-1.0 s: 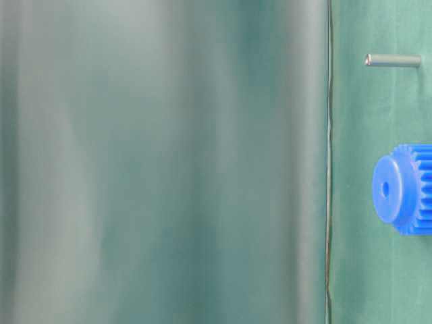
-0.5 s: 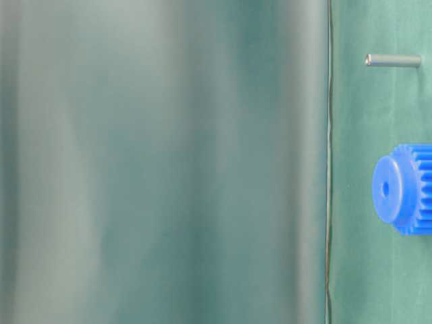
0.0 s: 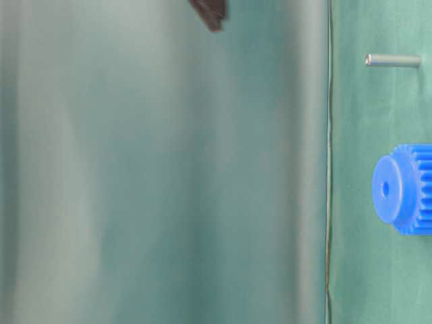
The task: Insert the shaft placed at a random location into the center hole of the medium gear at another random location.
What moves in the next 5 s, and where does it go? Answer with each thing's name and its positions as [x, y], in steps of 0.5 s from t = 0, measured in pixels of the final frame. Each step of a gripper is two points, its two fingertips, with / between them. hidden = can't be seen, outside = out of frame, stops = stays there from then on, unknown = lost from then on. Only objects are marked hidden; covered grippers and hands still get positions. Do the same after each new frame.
silver metal shaft: [393, 60] [393, 60] [393, 60] [393, 60] [391, 60] [364, 67] [337, 74] [329, 117] [331, 177] [338, 186] [349, 189]
black robot gripper: [223, 18]/[216, 30] [328, 54]/[310, 54] [353, 62]/[336, 61] [377, 69]/[362, 67] [373, 70]/[366, 68] [345, 76]/[339, 75] [318, 83]/[312, 82] [309, 127]/[304, 124] [308, 187]/[304, 183] [315, 197]/[311, 193] [326, 201]/[322, 197]

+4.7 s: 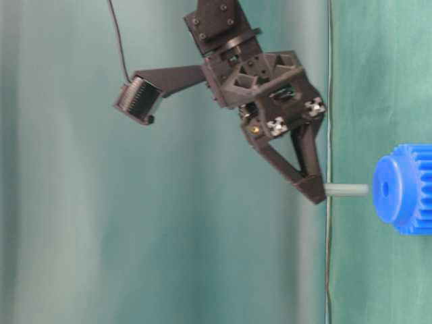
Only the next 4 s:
silver metal shaft: [341, 190] [354, 189] [357, 189] [348, 190] [348, 190] [377, 190] [398, 188] [399, 188] hidden
black robot gripper: [319, 201]/[314, 197] [332, 202]/[327, 198] [335, 202]/[331, 198] [326, 202]/[321, 198] [325, 203]/[321, 199] [356, 203]/[351, 199] [376, 200]/[371, 196] [377, 201]/[371, 197] [385, 206]/[363, 193]

